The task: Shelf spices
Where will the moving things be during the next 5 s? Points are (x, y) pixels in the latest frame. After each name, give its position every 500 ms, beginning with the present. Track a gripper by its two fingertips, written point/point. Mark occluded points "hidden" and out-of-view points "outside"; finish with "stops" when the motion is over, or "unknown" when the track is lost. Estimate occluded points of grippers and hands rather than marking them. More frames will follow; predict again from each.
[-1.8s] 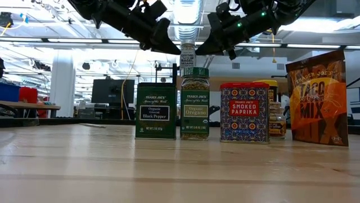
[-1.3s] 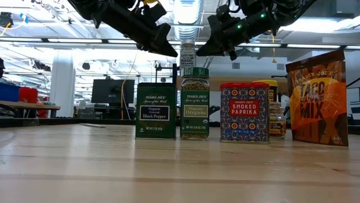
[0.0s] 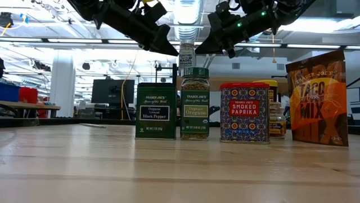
robot's left gripper: (177, 54)/(177, 54) (178, 54)/(178, 54) (178, 53)/(178, 53) (177, 56)/(177, 56) (173, 53)/(173, 53) (157, 35)/(157, 35) (142, 32)/(142, 32) (147, 32)/(147, 32) stops
robot's right gripper: (196, 52)/(196, 52) (196, 52)/(196, 52) (196, 52)/(196, 52) (196, 52)/(196, 52) (200, 58)/(200, 58) (216, 43)/(216, 43) (231, 15)/(230, 16) (212, 26)/(206, 42) (195, 61)/(192, 71) (196, 67)/(194, 76) (192, 85)/(190, 91)

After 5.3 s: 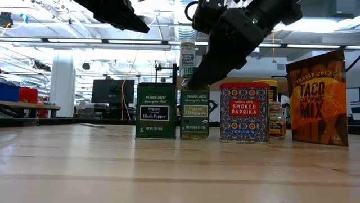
green-lidded oregano jar: (195, 104) (195, 103) (212, 52) (218, 38) (216, 48) (210, 56) (207, 57) stops
robot's left gripper: (148, 30)/(148, 30) (148, 30)/(148, 30) (148, 30)/(148, 30) (149, 28)/(149, 28) (149, 28)/(149, 28) (158, 21)/(158, 21) (159, 24)/(159, 24) (158, 26)/(158, 26) (156, 29)/(156, 29) (144, 38)/(144, 38) (136, 38)/(129, 32)
robot's right gripper: (191, 85)/(190, 91) (194, 88)/(194, 95) (213, 23)/(210, 37) (216, 25)/(214, 31) (215, 39)/(212, 44) (209, 49)/(207, 53) (207, 49)/(205, 53) (205, 39)/(203, 44) (206, 32)/(205, 38) (228, 30)/(226, 40) (239, 18)/(238, 24)

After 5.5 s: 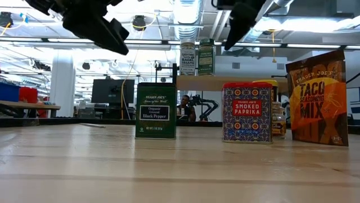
robot's left gripper: (126, 52)/(118, 47) (139, 35)/(131, 29) (140, 33)/(132, 27) (140, 33)/(132, 27) (140, 32)/(133, 26) (140, 32)/(133, 26) (142, 29)/(134, 23) stops
robot's right gripper: (225, 49)/(225, 50) (215, 51)/(216, 52) (213, 50)/(213, 50) (207, 46)/(207, 46) (205, 44)/(205, 44) (200, 35)/(200, 35) (206, 43)/(206, 43) (209, 33)/(209, 33) (204, 58)/(204, 58) (205, 56)/(205, 56) (205, 42)/(205, 42)

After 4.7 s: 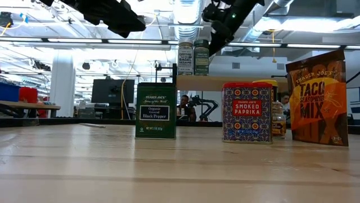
robot's right gripper: (207, 57)/(207, 57) (202, 37)/(202, 37) (201, 38)/(201, 38) (202, 39)/(202, 39) (200, 38)/(200, 38) (200, 38)/(200, 38) (201, 38)/(201, 38) (201, 37)/(201, 37) (201, 34)/(201, 34) (204, 38)/(204, 38) (206, 40)/(206, 40)

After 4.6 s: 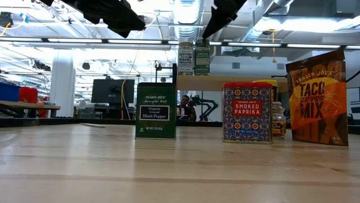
green black pepper tin: (156, 111) (156, 111) (156, 111) (156, 111) (156, 111) (156, 111) (156, 111) (156, 111) (157, 96) (168, 58) (178, 30)
robot's left gripper: (143, 26)/(135, 19) (143, 26)/(135, 19) (143, 26)/(135, 19) (130, 33)/(119, 25) (133, 45)/(119, 33) (147, 71)/(132, 67) (157, 87)/(144, 81) (164, 97)/(151, 88) (156, 92)/(149, 87) (171, 31)/(167, 27) (175, 16)/(173, 14)
robot's right gripper: (204, 38)/(204, 38) (206, 40)/(206, 40) (206, 39)/(206, 39) (214, 20)/(214, 20) outside (282, 3)/(282, 3) (285, 17)/(285, 17) (282, 17)/(282, 17) (273, 10)/(273, 10) (251, 7)/(251, 8) (220, 14)/(220, 17)

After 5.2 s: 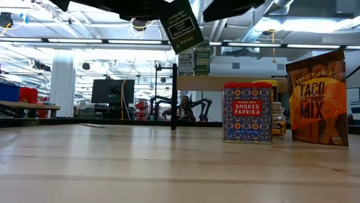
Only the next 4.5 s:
green black pepper tin: (181, 25) (183, 21) (184, 18) (189, 15) (198, 9) (224, 3) (243, 9) (235, 30) (228, 47) (224, 59)
robot's left gripper: (176, 13)/(174, 11) (178, 6)/(177, 4) (178, 5)/(177, 3) (178, 6)/(176, 3) (179, 4)/outside outside outside outside outside outside
robot's right gripper: (205, 15)/(206, 19) (189, 4)/(191, 14) (186, 10)/(187, 19) (186, 11)/(187, 17) (189, 16)/(190, 20) outside (247, 7)/(244, 12) (238, 32)/(235, 36) (231, 45)/(228, 48) (227, 57)/(224, 60)

